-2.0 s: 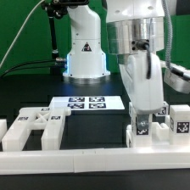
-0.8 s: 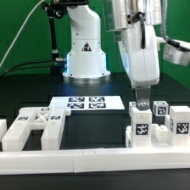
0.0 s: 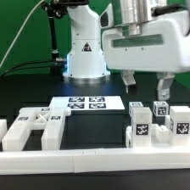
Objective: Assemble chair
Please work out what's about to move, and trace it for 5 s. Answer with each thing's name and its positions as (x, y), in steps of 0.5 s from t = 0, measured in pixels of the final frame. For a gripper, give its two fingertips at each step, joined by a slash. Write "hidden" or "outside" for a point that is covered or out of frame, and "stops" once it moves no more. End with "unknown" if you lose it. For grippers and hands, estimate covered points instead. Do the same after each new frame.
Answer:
white chair seat: (154, 137) (154, 137) (154, 137) (154, 137) (154, 137) (155, 137) (155, 137) (155, 137) (153, 135) (142, 124) (131, 113)
white chair leg: (142, 128) (142, 128) (142, 128) (142, 128) (142, 128) (142, 128) (142, 128) (142, 128) (140, 127) (129, 122) (117, 117)
white chair leg: (180, 127) (180, 127) (180, 127) (180, 127) (180, 127) (181, 127) (181, 127) (181, 127) (178, 126) (167, 122) (155, 117)
gripper: (135, 94)/(159, 98) (128, 94)/(163, 94) (101, 102)/(138, 103) (104, 108)/(139, 109) (117, 141)/(152, 141) (124, 146)/(152, 147) (128, 147)/(131, 147) (129, 147)/(131, 147) (128, 146)/(130, 146) (91, 124)/(92, 124) (100, 115)/(102, 115)

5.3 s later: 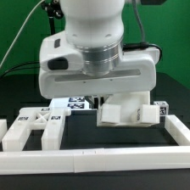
white chair seat: (124, 106) (114, 102) (111, 109) (112, 112) (114, 115) (116, 117) (119, 117) (122, 117) (120, 117) (119, 117) (119, 117)
white chair leg: (110, 114) (96, 117) (93, 128) (95, 132) (96, 136) (98, 138) (100, 138) stops
white chair leg: (148, 115) (134, 117) (130, 129) (131, 132) (133, 136) (134, 138) (137, 139) (140, 139) (139, 139) stops
gripper: (99, 110)/(101, 110) (86, 103)/(88, 103) (85, 110)/(87, 110) (85, 121)/(86, 121) (86, 122)/(88, 122) (76, 122)/(96, 122) (69, 122)/(101, 122) (69, 122)/(101, 122) (61, 118)/(94, 118) (47, 113)/(85, 111) (25, 88)/(60, 86)

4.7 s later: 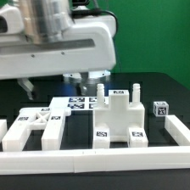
white chair backrest: (37, 126) (37, 126) (37, 126) (37, 126) (37, 126) (37, 126) (37, 126) (39, 126) (39, 126) (42, 114) (45, 99)
gripper: (38, 97)/(75, 94) (26, 90)/(60, 89) (24, 95)/(57, 94) (24, 105)/(55, 105) (45, 116)/(75, 115) (43, 120)/(74, 120) (40, 124)/(71, 124) (43, 124)/(68, 124) (49, 124)/(62, 124) (49, 124)/(62, 124) (50, 93)/(64, 93)

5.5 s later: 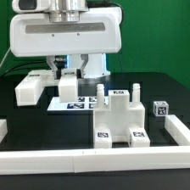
white chair backrest: (49, 84) (68, 79) (87, 74) (99, 74) (111, 74) (122, 75) (125, 77) (122, 77) (122, 76) (120, 82) (117, 90)
gripper: (61, 78)/(76, 77) (87, 69)/(101, 68) (96, 67)/(111, 66) (112, 63)/(128, 63) (115, 69)/(130, 68) (132, 69)/(147, 69) (134, 71)/(149, 71) (129, 72)/(145, 71) (131, 70)/(146, 70) (128, 76)/(143, 76) (126, 83)/(140, 83)

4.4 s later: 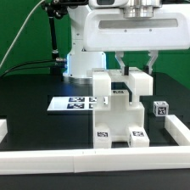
white chair seat: (118, 117) (116, 117) (114, 117) stops
white chair leg: (102, 139) (100, 139) (98, 139) stops
white chair leg: (139, 139) (136, 139) (135, 139) stops
white chair backrest: (121, 80) (118, 89) (116, 95) (115, 99) stops
gripper: (129, 74)/(144, 74) (126, 80)/(140, 80) (124, 90)/(139, 90) (117, 90)/(145, 91) (114, 77)/(148, 77) (113, 65)/(148, 65) (117, 64)/(152, 64) (156, 59)/(188, 58) (155, 64)/(186, 64) (156, 69)/(184, 68) (146, 82)/(173, 82)

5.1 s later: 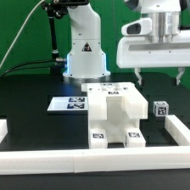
white cube nut with markers: (161, 109) (161, 109) (161, 109) (161, 109) (163, 109) (164, 109) (164, 99) (161, 58) (155, 49) (143, 52) (134, 56)
gripper: (146, 84)/(173, 84) (145, 96)/(172, 97) (149, 102)/(175, 103) (152, 107)/(179, 109) (156, 108)/(174, 109) (159, 108)/(171, 108) (161, 103)/(172, 104) (154, 55)/(166, 54) (149, 47)/(162, 46) (135, 47)/(149, 45) (128, 53)/(141, 52)

